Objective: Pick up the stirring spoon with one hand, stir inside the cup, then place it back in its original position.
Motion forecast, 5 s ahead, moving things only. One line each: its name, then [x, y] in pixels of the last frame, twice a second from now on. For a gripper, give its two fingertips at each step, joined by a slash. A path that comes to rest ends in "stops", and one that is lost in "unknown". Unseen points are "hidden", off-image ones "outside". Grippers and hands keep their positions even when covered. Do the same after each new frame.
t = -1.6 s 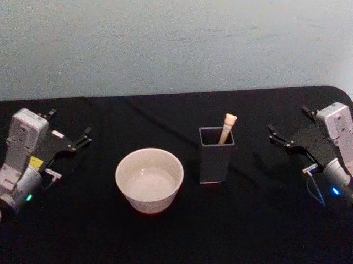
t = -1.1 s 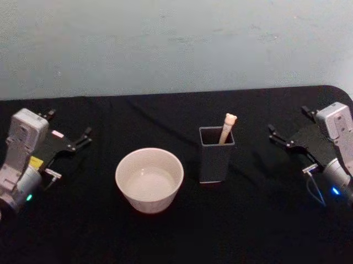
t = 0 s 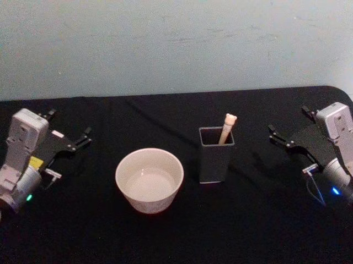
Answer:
spoon with cream bear handle: [222, 141] [222, 141] [222, 141] [222, 141] [222, 141] [222, 141] [222, 141] [222, 141] [220, 140] [223, 122] [222, 106]
robot's right gripper: [273, 128]/[304, 110] [267, 127]/[298, 109] [250, 130]/[275, 112] [229, 132]/[250, 112] [217, 131]/[236, 111] [215, 131]/[234, 111] [217, 128]/[231, 114] [223, 123]/[227, 118] [221, 121]/[226, 117] [225, 101]/[230, 95] [230, 81]/[236, 75]

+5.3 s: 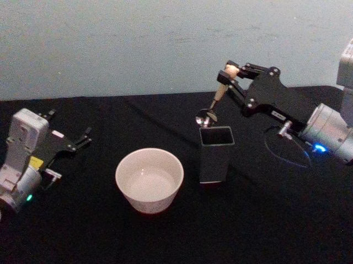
spoon with cream bear handle: [218, 96] [181, 109] [164, 131] [152, 148] [151, 155] [159, 158] [159, 166] [149, 168] [154, 154] [164, 157] [154, 171]
robot's right gripper: [219, 73]/[225, 66] [181, 89]/[186, 82] [157, 116]/[162, 108] [145, 133]/[150, 125] [144, 139]/[148, 132] [156, 139]/[161, 131] [157, 153]/[161, 145] [142, 151]/[146, 143] [150, 134]/[154, 127] [163, 138]/[167, 131] [152, 156]/[156, 148]

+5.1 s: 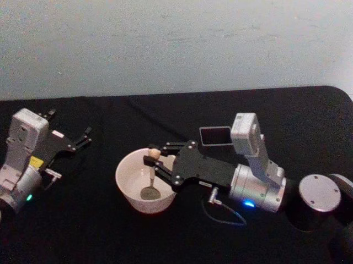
spoon with cream bear handle: [152, 174] [148, 155] [161, 148] [166, 159] [151, 164] [145, 156] [153, 151] [156, 162] [158, 173] [141, 172] [151, 153]
robot's right gripper: [148, 157]/[152, 149] [143, 137]/[147, 130] [156, 130]/[161, 123] [162, 140]/[167, 133] [143, 157]/[147, 149] [139, 137]/[143, 130] [152, 129]/[156, 122] [162, 134]/[167, 127] [154, 154]/[158, 147] [135, 154]/[139, 147] [146, 134]/[151, 127]

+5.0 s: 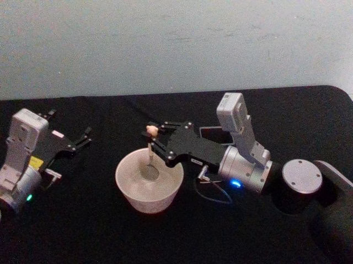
spoon with cream bear handle: [151, 153] [159, 145] [176, 119] [204, 99] [217, 104] [222, 112] [218, 126] [215, 139] stops
robot's right gripper: [146, 134]/[151, 127] [154, 127]/[159, 120] [174, 98]/[179, 91] [209, 74]/[215, 67] [225, 81]/[231, 73] [224, 89]/[229, 82] [217, 108]/[222, 102] [213, 119]/[218, 114] [212, 124]/[217, 118] [208, 126]/[219, 115] [204, 131]/[224, 109]

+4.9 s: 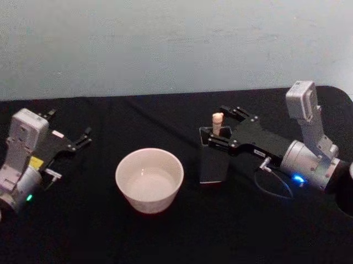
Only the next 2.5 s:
robot's right gripper: [204, 130]/[223, 110] [205, 125]/[228, 101] [239, 72]/[271, 53] [245, 109]/[276, 96] [242, 117]/[272, 104] [242, 116]/[272, 104]

